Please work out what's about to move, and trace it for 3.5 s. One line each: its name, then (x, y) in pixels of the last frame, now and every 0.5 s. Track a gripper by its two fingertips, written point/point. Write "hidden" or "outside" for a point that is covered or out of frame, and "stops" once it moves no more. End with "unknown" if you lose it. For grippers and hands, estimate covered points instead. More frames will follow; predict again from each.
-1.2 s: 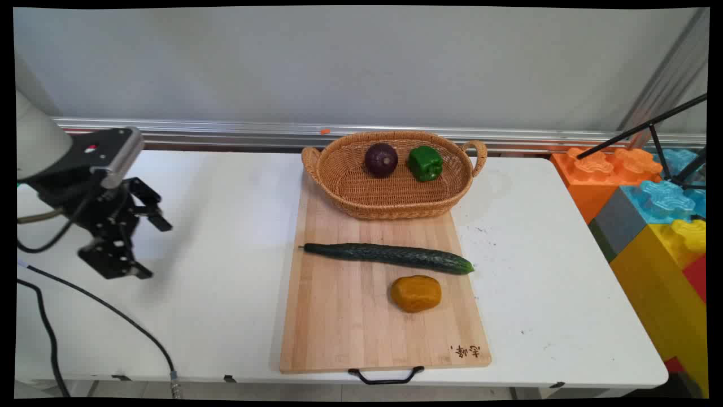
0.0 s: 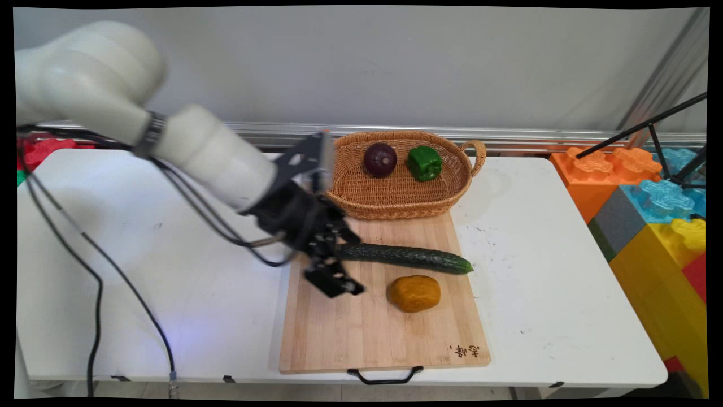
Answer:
yellow-brown potato: (416, 293) (416, 293) (416, 293) (418, 287) (426, 271) (412, 219) (369, 161) (345, 146)
black robot gripper: (360, 289)/(358, 241) (399, 296)/(393, 251) (414, 304)/(407, 265) (422, 304)/(414, 266) (432, 286)/(423, 252) (419, 233)/(411, 202) (377, 174)/(370, 146) (352, 157)/(346, 133)

